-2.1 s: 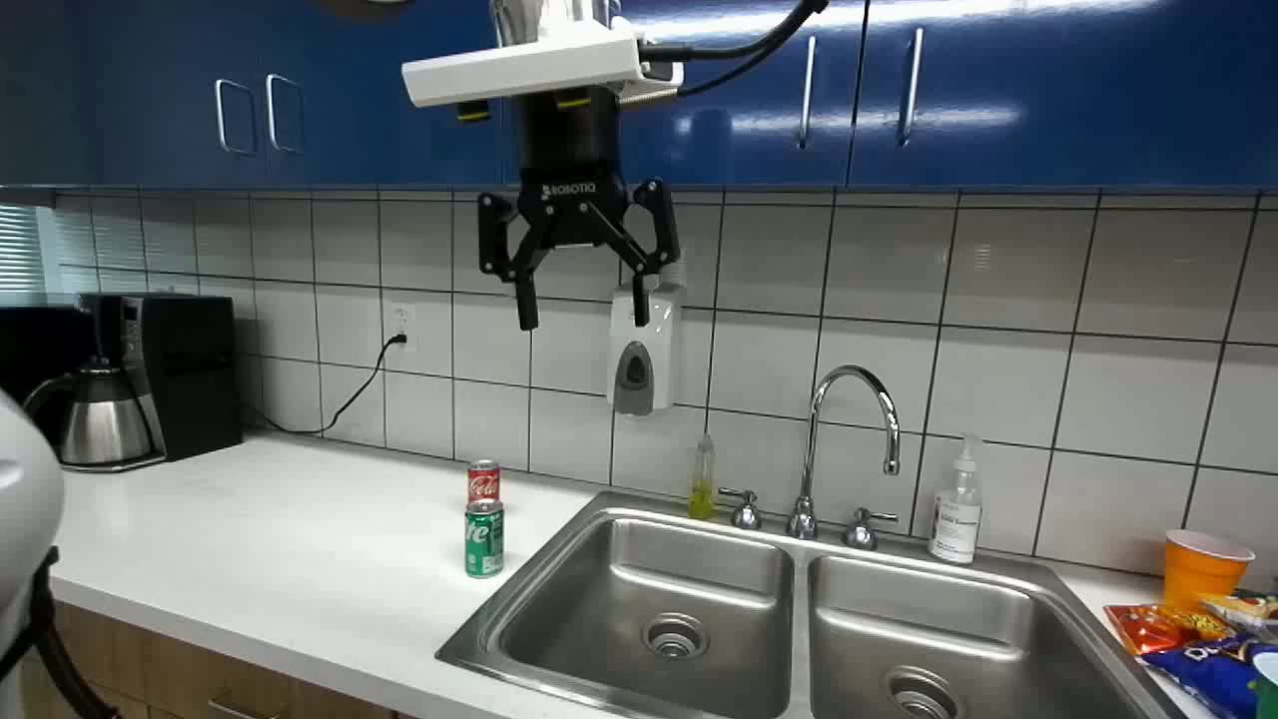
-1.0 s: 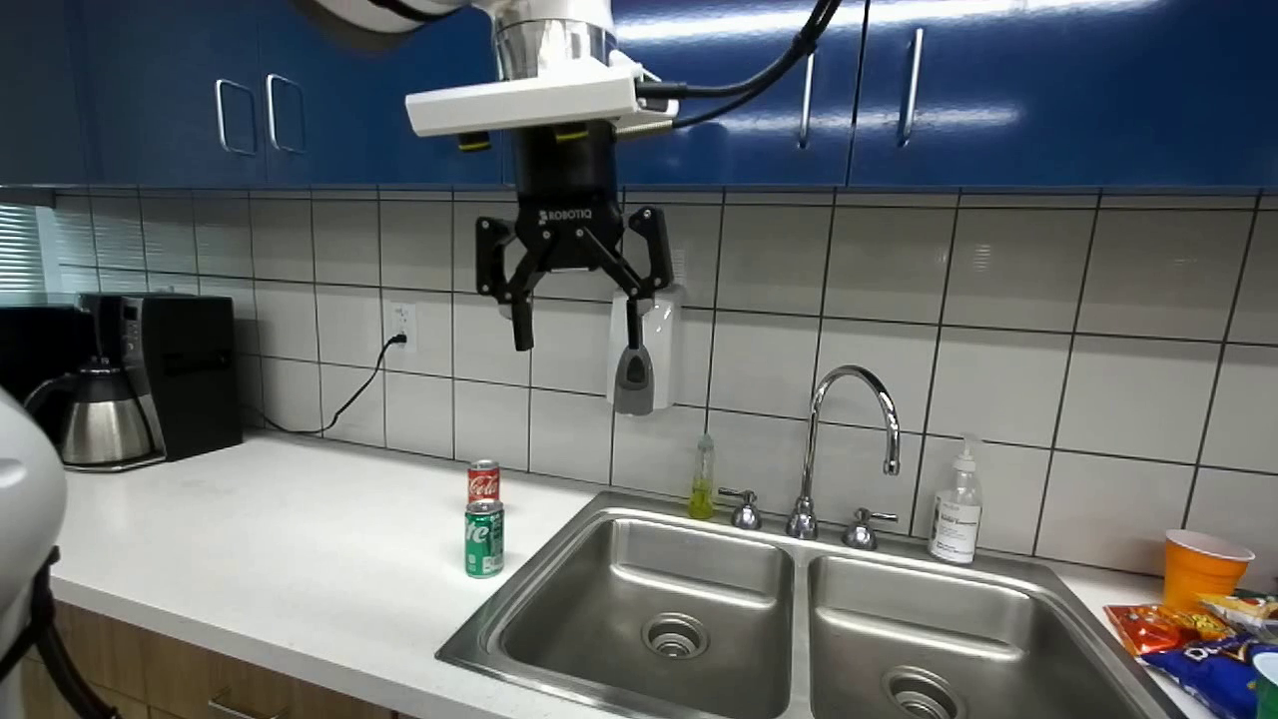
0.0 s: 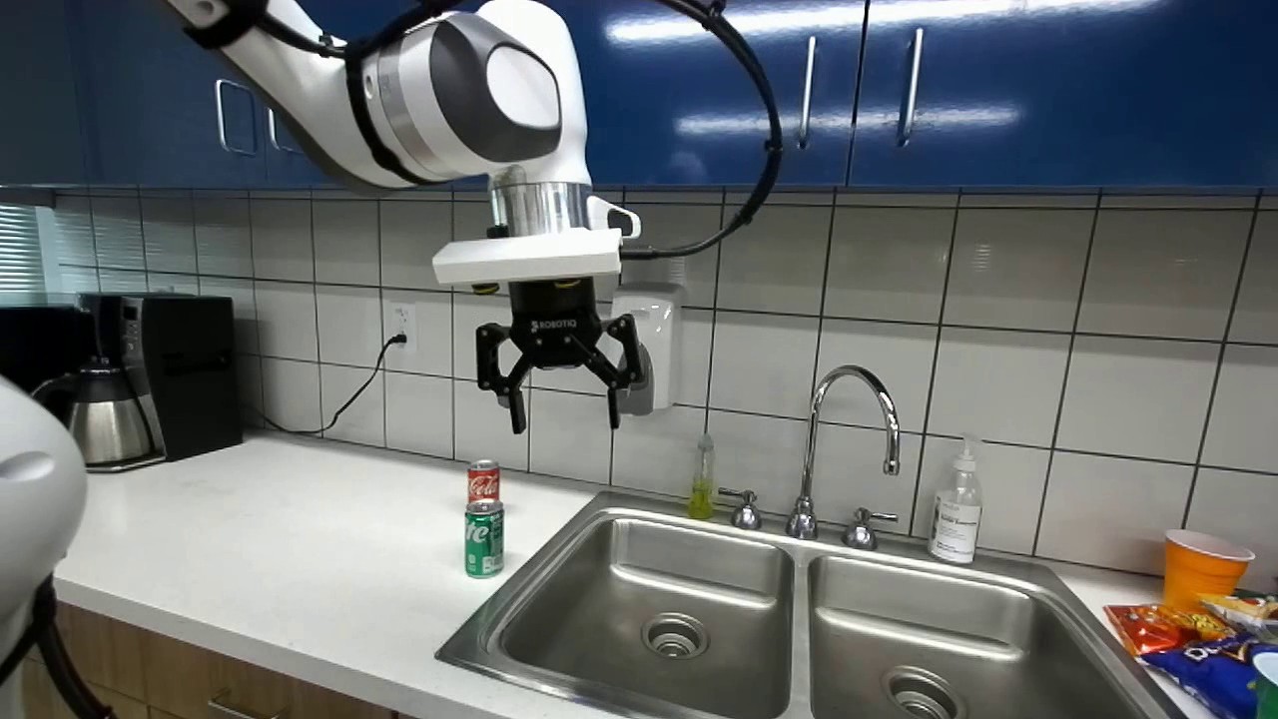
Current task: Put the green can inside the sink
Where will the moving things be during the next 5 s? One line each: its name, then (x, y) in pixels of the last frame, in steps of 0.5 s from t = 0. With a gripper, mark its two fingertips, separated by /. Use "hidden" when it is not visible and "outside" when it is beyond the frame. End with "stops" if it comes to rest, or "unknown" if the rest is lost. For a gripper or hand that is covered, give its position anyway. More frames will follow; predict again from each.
gripper: (615, 425)/(526, 431) (590, 447)/(509, 457) (550, 464)/(473, 468) (533, 477)/(457, 482) (524, 491)/(449, 497) (519, 498)/(447, 505) (518, 502)/(447, 509) (518, 502)/(448, 509) (516, 509)/(445, 515) (513, 520)/(442, 527) (517, 524)/(448, 531)

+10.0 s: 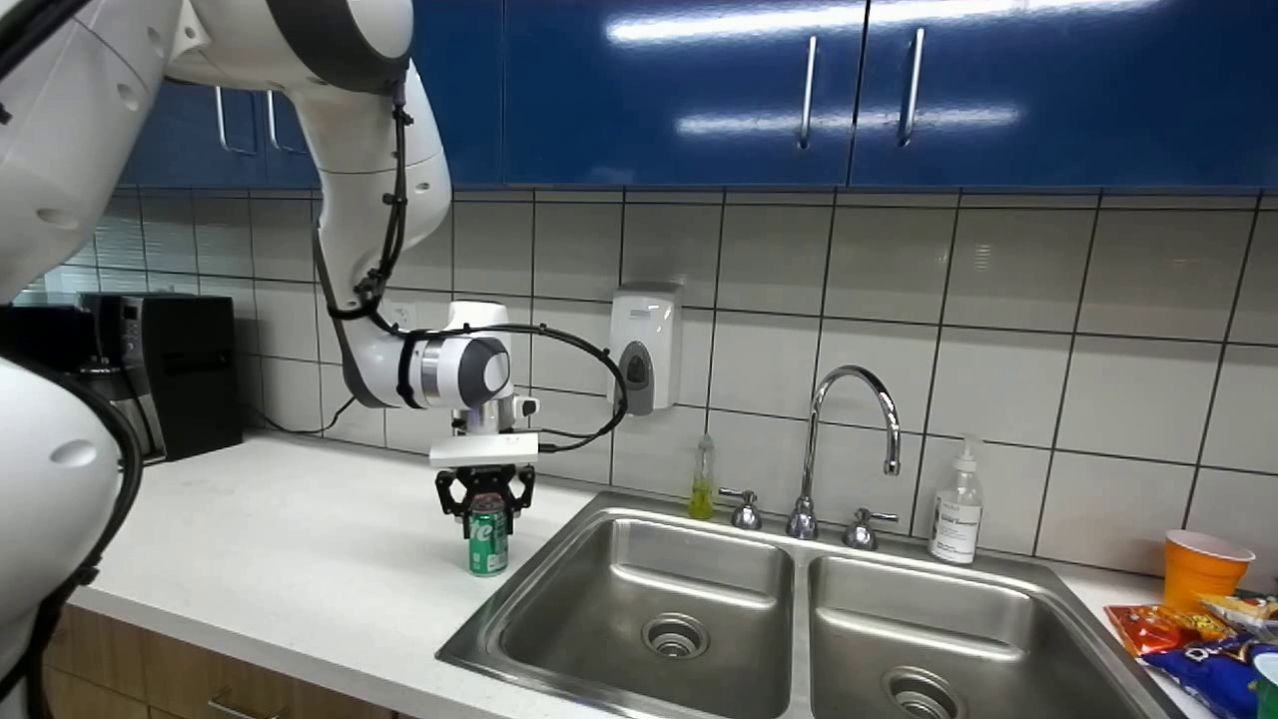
green soda can: (487, 537) (494, 526) (501, 514) (506, 507) (510, 499) (511, 490) (506, 484) (498, 484) (493, 487) (488, 490) (494, 499)
gripper: (508, 531)/(469, 536) (515, 520)/(477, 525) (522, 510)/(485, 515) (525, 503)/(489, 508) (528, 495)/(492, 500) (530, 486)/(494, 492) (527, 479)/(491, 485) (517, 481)/(479, 486) (509, 482)/(469, 486) (505, 484)/(464, 489) (515, 494)/(472, 498)

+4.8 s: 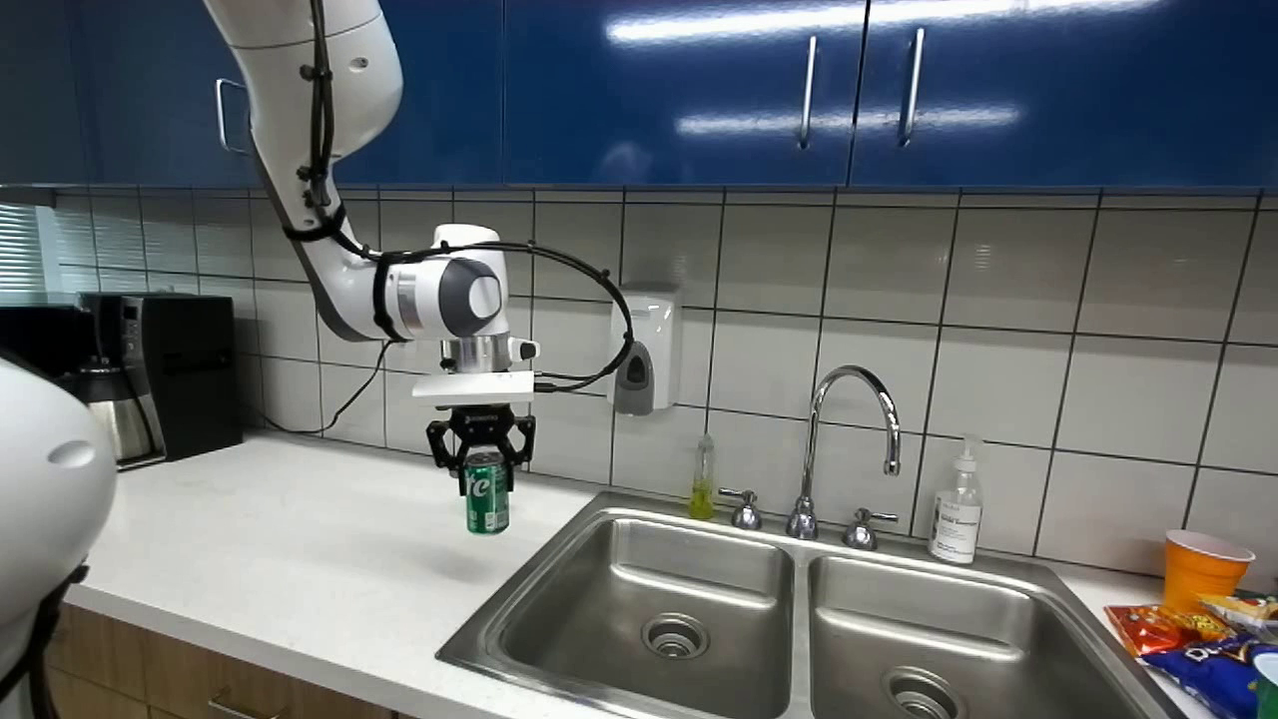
green soda can: (485, 491) (506, 511) (527, 530) (549, 550) (574, 572) (595, 592) (605, 608) (615, 624) (621, 638) (620, 649) (619, 655)
gripper: (509, 488)/(467, 493) (526, 506)/(483, 510) (548, 526)/(504, 528) (576, 549)/(531, 550) (602, 572)/(557, 573) (621, 589)/(578, 589) (635, 603)/(593, 603) (641, 618)/(601, 618) (645, 636)/(605, 635) (644, 650)/(605, 649) (643, 658)/(603, 657)

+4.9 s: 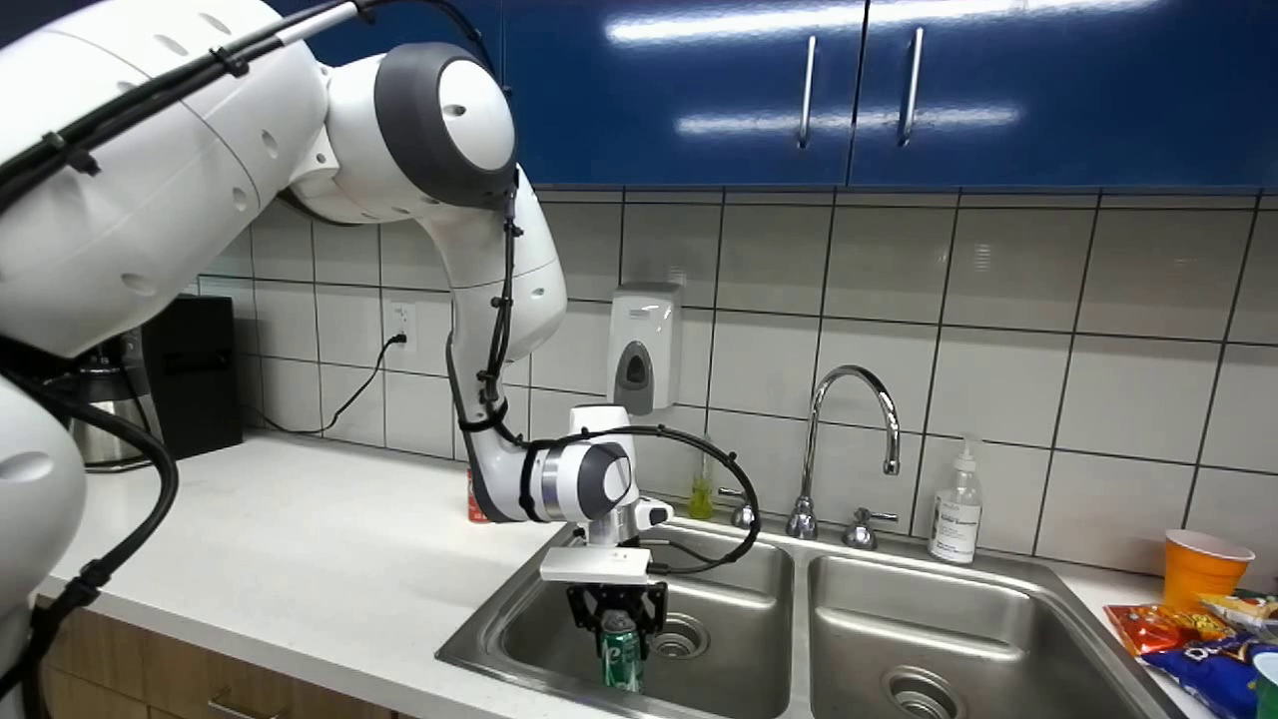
gripper: (643, 656)/(604, 655) (642, 659)/(603, 658) (651, 656)/(592, 654) (651, 656)/(592, 654) (651, 649)/(591, 647) (660, 645)/(599, 643) (670, 623)/(608, 621) (666, 597)/(605, 595) (642, 580)/(580, 578) (610, 559)/(545, 556) (574, 538)/(506, 537)

